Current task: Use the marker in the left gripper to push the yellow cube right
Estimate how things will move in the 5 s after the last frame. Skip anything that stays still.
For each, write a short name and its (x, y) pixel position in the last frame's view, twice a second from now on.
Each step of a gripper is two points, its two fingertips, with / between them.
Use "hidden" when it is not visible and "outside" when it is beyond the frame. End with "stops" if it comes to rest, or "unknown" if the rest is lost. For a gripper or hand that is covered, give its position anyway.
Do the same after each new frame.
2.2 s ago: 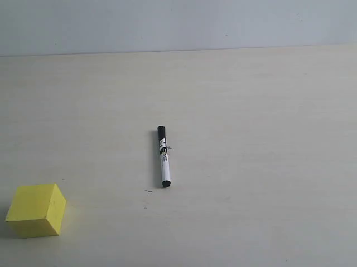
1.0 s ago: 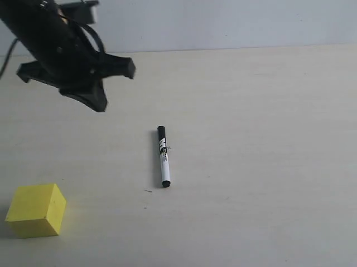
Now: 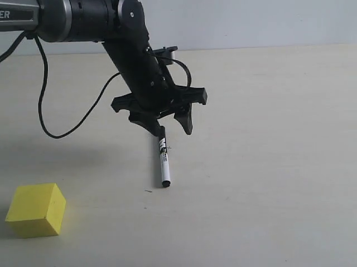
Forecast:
black and white marker: (163, 156) (163, 156) (163, 156) (163, 156) (163, 156) (163, 156) (163, 156) (163, 156) (164, 156) (174, 134) (174, 106)
robot's left gripper: (161, 135)/(192, 134) (170, 131)/(201, 128) (158, 124)/(191, 121) (152, 134)/(186, 133) (150, 158)/(185, 155) (157, 152)/(191, 148) (155, 163)/(188, 160) (152, 173)/(185, 170) (160, 173)/(177, 172) (169, 163)/(179, 164) (168, 118)/(176, 125)

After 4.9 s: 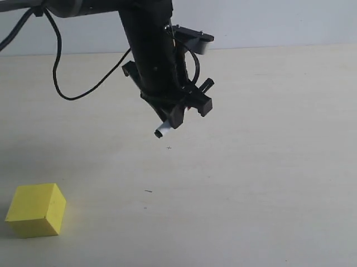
black and white marker: (184, 108) (129, 98) (54, 109) (16, 143) hidden hidden (1, 199) (1, 206) (1, 207) (1, 208) (1, 202)
yellow cube: (36, 210) (36, 210) (36, 210) (36, 210) (36, 210) (36, 210) (36, 210) (36, 210) (50, 209) (65, 208) (71, 208)
robot's left gripper: (170, 122)/(178, 127) (111, 104)/(116, 112) (16, 107)/(15, 118) outside outside outside outside outside outside outside outside

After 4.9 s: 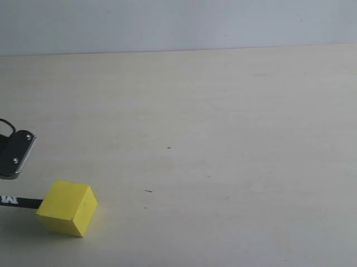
black and white marker: (1, 200) (1, 208) (23, 203) (40, 203) (56, 203) (71, 205) (83, 210) (95, 215) (80, 217) (95, 220) (102, 217)
yellow cube: (68, 208) (84, 210) (93, 210) (110, 211) (128, 211) (143, 212) (154, 212) (164, 211) (167, 211) (171, 210) (173, 210)
robot's left gripper: outside outside (11, 201)/(4, 212) (4, 205)/outside (33, 203)/(27, 214) (19, 207)/(12, 218) (28, 218)/(23, 230) (76, 214)/(71, 227) (58, 220)/(55, 232) (87, 221)/(84, 234) (77, 217)/(73, 229)

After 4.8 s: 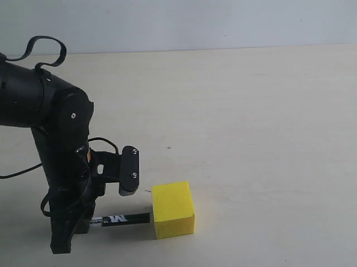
black and white marker: (104, 221) (98, 210) (116, 205) (136, 206) (138, 211) (140, 217) (150, 218) (172, 212) (194, 205) (187, 209) (215, 212)
yellow cube: (173, 210) (173, 210) (199, 209) (201, 209) (213, 209) (225, 209) (236, 210) (248, 210) (259, 210) (269, 211) (296, 211)
robot's left gripper: (84, 223)/(81, 236) (79, 212)/(75, 224) (98, 205)/(95, 217) (113, 205)/(109, 217) (111, 213)/(109, 226) (144, 219)/(143, 232) (119, 215)/(117, 227) (166, 213)/(164, 225) (171, 203)/(170, 215) (158, 206)/(156, 218) (208, 207)/(207, 220)

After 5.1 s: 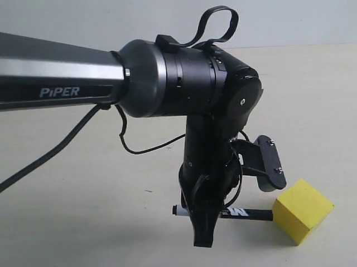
black and white marker: (223, 212) (238, 209) (231, 211) (240, 197) (218, 188) (189, 170) (201, 176) (235, 178) (240, 181) (250, 179) (247, 180)
yellow cube: (302, 211) (305, 210) (310, 206) (313, 205) (317, 204) stops
robot's left gripper: (200, 210)/(199, 223) (215, 211)/(217, 224) (198, 209)/(199, 222) (229, 197)/(231, 210) (200, 193)/(202, 206) (157, 159)/(162, 170) (186, 192)/(188, 205) (216, 177)/(218, 189) (222, 179)/(224, 191) (232, 182)/(234, 194) (214, 177)/(216, 189)

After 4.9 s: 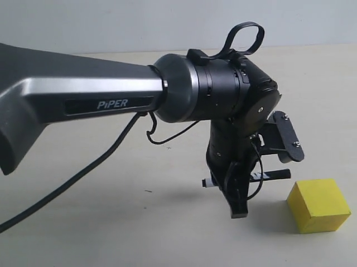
black and white marker: (247, 179) (248, 185) (250, 190) (251, 194) (251, 190) (245, 165) (186, 102) (168, 108) (164, 134) (165, 147) (166, 149)
yellow cube: (319, 206) (319, 206) (319, 206) (320, 206) (325, 206) stops
robot's left gripper: (227, 179)/(229, 191) (198, 176)/(201, 188) (211, 197)/(214, 210) (232, 198)/(235, 211) (232, 194)/(235, 207) (226, 175)/(230, 187) (179, 110)/(188, 117) (141, 129)/(152, 129) (160, 150)/(171, 149) (165, 164)/(175, 163) (166, 166)/(176, 164)

